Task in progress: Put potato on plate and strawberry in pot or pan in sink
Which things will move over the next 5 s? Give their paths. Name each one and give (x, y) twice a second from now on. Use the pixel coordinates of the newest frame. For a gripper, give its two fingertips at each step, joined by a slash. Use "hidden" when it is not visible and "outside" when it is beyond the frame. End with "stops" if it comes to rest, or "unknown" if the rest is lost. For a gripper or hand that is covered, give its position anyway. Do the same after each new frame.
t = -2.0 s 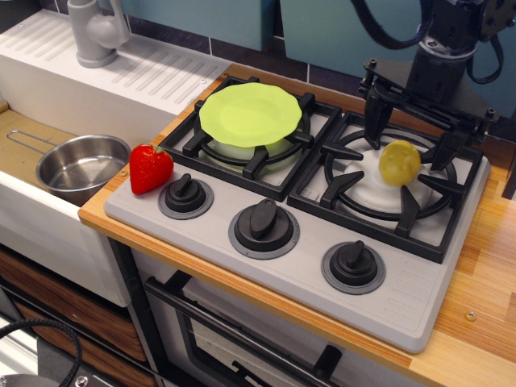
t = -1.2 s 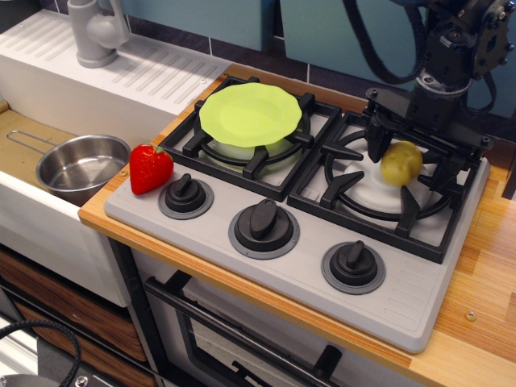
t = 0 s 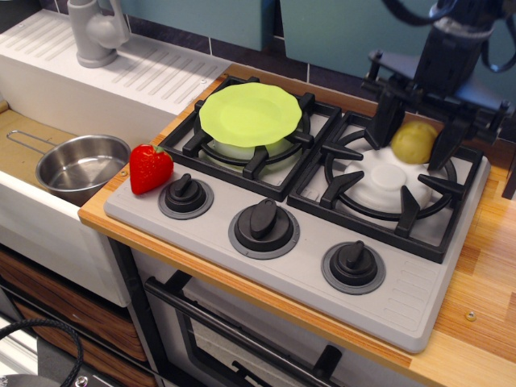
yellow potato: (414, 143) (393, 124) (327, 89) (299, 92) (268, 87) (241, 86) (231, 107) (218, 107) stops
black robot gripper: (381, 145)/(434, 168) (363, 125)/(412, 151) (302, 87)/(341, 113) (275, 91)/(311, 116) (246, 85)/(279, 110) (222, 84)/(251, 108) (212, 83)/(247, 114) (227, 74)/(267, 112) (226, 79)/(266, 114) (177, 84)/(211, 120) (169, 97)/(204, 133)

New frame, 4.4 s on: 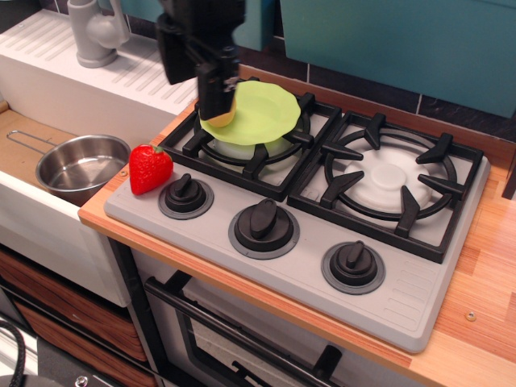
red strawberry: (150, 168) (150, 168) (150, 168) (150, 168) (150, 168) (150, 168) (150, 168) (150, 168) (150, 168) (153, 174) (136, 161)
black robot gripper: (178, 81)/(212, 117) (171, 94)/(205, 131) (163, 107)/(199, 145) (150, 119)/(186, 158) (123, 137)/(160, 175) (127, 138)/(162, 176) (125, 141)/(159, 180) (133, 148)/(166, 186) (131, 150)/(165, 187) (131, 163)/(159, 192) (113, 152)/(138, 179)

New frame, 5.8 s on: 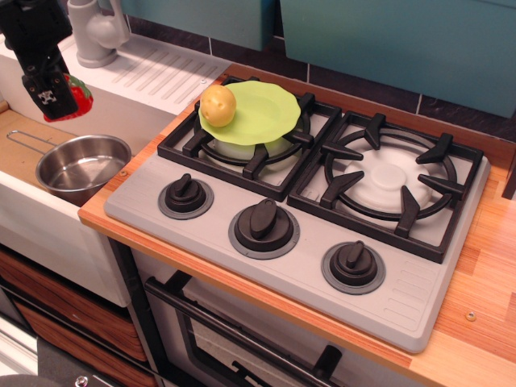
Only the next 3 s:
red strawberry: (69, 98) (45, 94) (63, 100) (99, 109) (97, 138) (97, 152) (98, 153)
black robot gripper: (44, 94)/(62, 115) (22, 90)/(38, 111) (42, 96)/(58, 117) (77, 106)/(95, 127) (73, 109)/(94, 135) (62, 102)/(83, 129) (60, 83)/(78, 110)

